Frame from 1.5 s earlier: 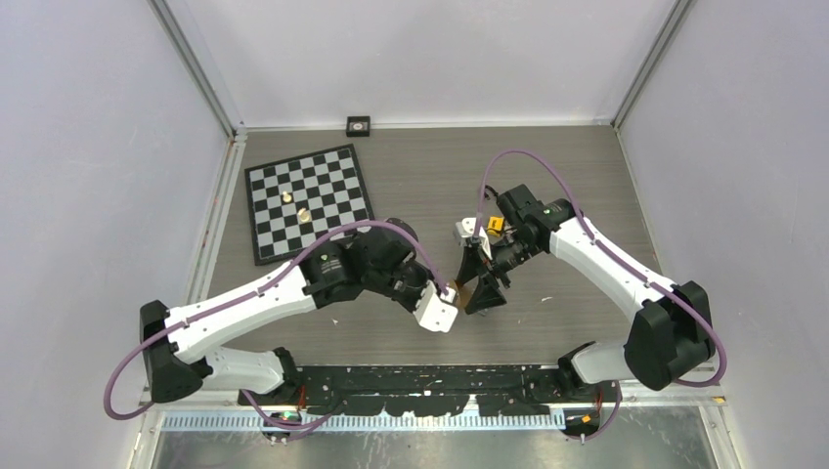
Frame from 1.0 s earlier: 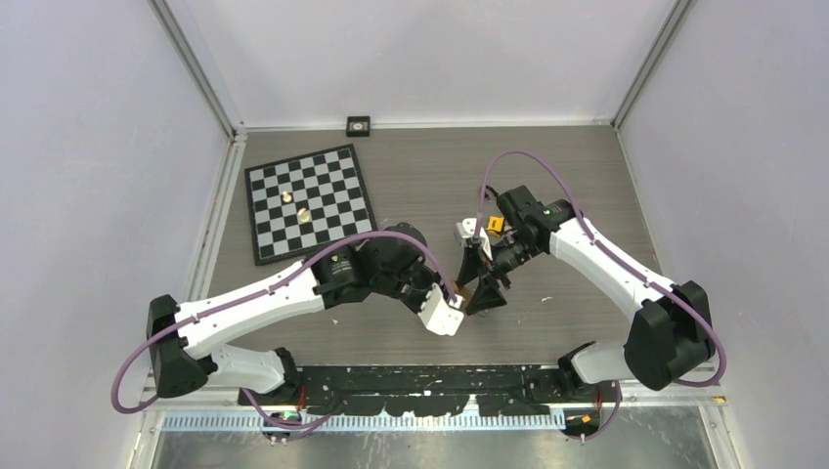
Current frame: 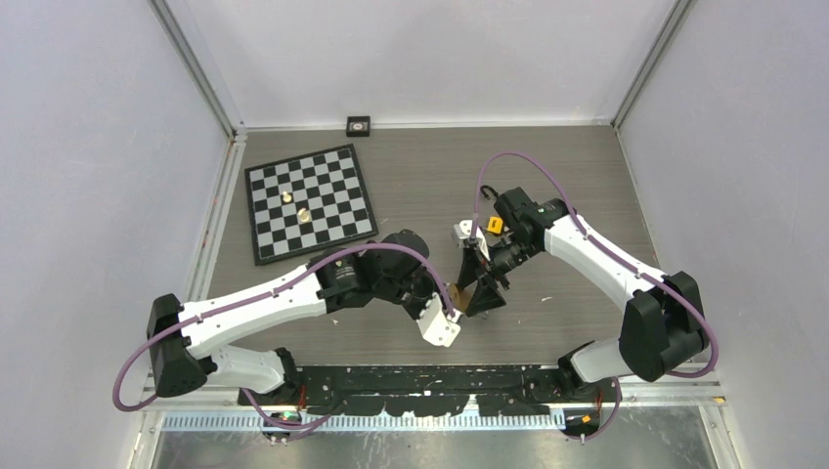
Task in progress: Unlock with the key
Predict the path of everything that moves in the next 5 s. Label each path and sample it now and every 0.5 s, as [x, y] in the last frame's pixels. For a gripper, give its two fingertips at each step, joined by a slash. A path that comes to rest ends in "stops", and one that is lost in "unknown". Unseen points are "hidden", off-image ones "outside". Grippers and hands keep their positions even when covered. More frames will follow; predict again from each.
robot's left gripper: [446, 292]/[445, 293] [446, 291]/[445, 293] [446, 292]/[446, 293] [449, 292]/[448, 293] [448, 294]/[448, 295] [449, 295]/[448, 297] [453, 299]/[452, 300] [455, 300]/[455, 301] [450, 301]/[450, 302] [449, 302]/[449, 303] [447, 282]/[436, 311]

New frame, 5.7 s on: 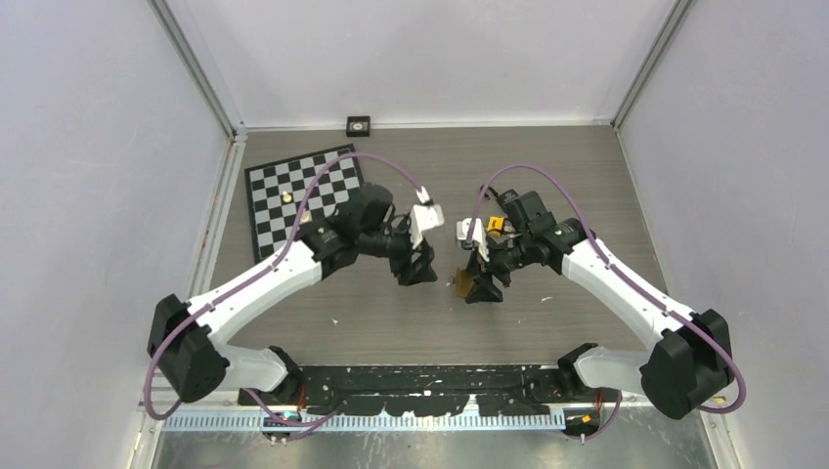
brass padlock: [470, 285] [473, 278] [474, 276] [474, 277] [474, 278] [473, 282] [473, 279] [473, 274] [474, 275] [472, 274] [457, 267]
small silver key: [451, 281] [454, 273] [456, 270] [457, 271] [457, 273] [454, 279] [454, 275] [456, 264] hidden hidden hidden
robot's left gripper: [430, 252]/[437, 277] [442, 268]/[450, 267] [455, 265]/[461, 261] [458, 272]/[463, 270] [460, 272]/[460, 272] [457, 277]/[457, 278] [452, 263]/[457, 270] [457, 261]/[465, 257] [468, 276]/[473, 274] [467, 274]/[471, 273] [442, 260]/[445, 261]
robot's right gripper: [467, 299]/[466, 271] [469, 288]/[471, 259] [469, 289]/[472, 261] [469, 289]/[472, 261] [470, 290]/[473, 262] [467, 294]/[470, 270] [466, 288]/[470, 263] [467, 283]/[472, 257] [467, 284]/[472, 258] [468, 284]/[475, 257] [469, 278]/[476, 252]

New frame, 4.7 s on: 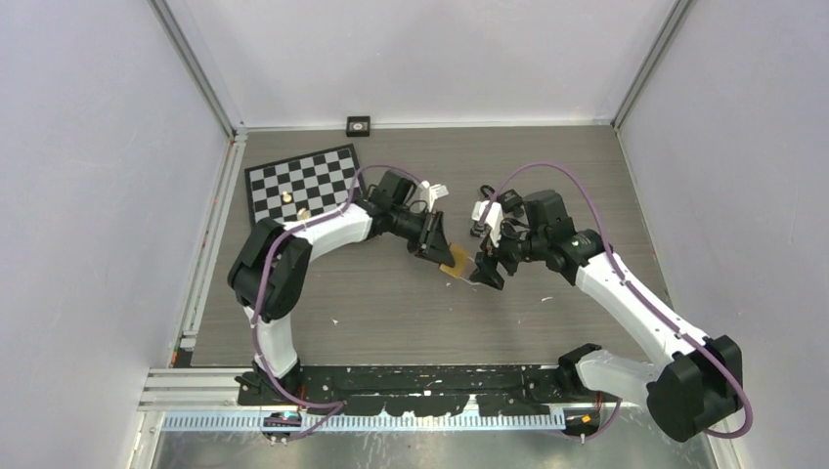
brass padlock: [461, 266] [454, 268] [452, 269] [453, 263] [451, 246] [450, 228] [450, 225] [445, 237] [439, 257] [439, 233] [437, 221]
robot's left gripper: [452, 264]/[455, 264] [441, 264]/[444, 265] [443, 265]/[446, 267] [443, 262]/[445, 263] [451, 250]/[453, 247] [445, 231]/[447, 228] [443, 227]/[445, 224] [436, 238]/[439, 238] [427, 262]/[430, 262] [431, 236]/[434, 235] [427, 226]/[431, 224]
robot's right gripper: [471, 277]/[480, 248] [464, 279]/[468, 259] [464, 279]/[465, 273] [466, 271]/[467, 268] [475, 249]/[477, 246] [472, 247]/[481, 224] [491, 241]/[505, 222] stops

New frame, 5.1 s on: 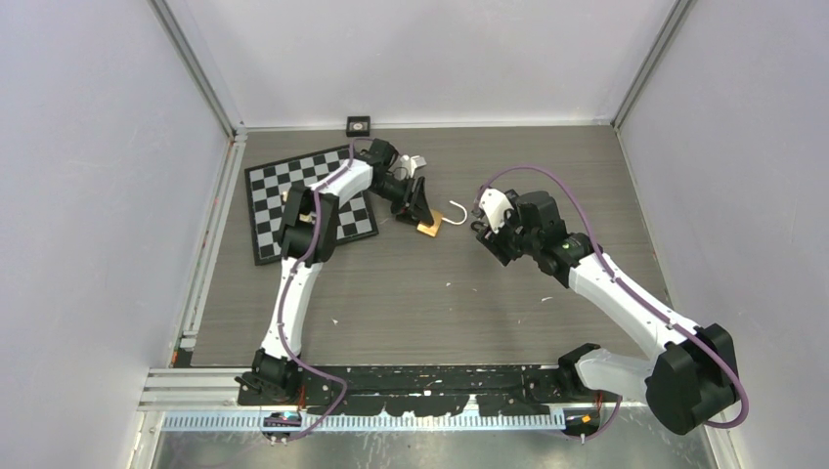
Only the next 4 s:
robot's left gripper: [425, 226]/[433, 222] [419, 221]/[438, 217] [393, 210]/[419, 216] [358, 177]/[390, 193] [314, 179]/[351, 193] [291, 187]/[333, 198] [296, 203]/[336, 215] [297, 210]/[337, 221] [298, 214]/[337, 223]
robot's right gripper: [491, 246]/[506, 227] [492, 250]/[507, 231] [493, 249]/[509, 229] [514, 221]/[545, 202] [530, 195]/[568, 193] [527, 192]/[564, 192] [528, 192]/[567, 191] [537, 198]/[577, 199] [545, 213]/[585, 213]

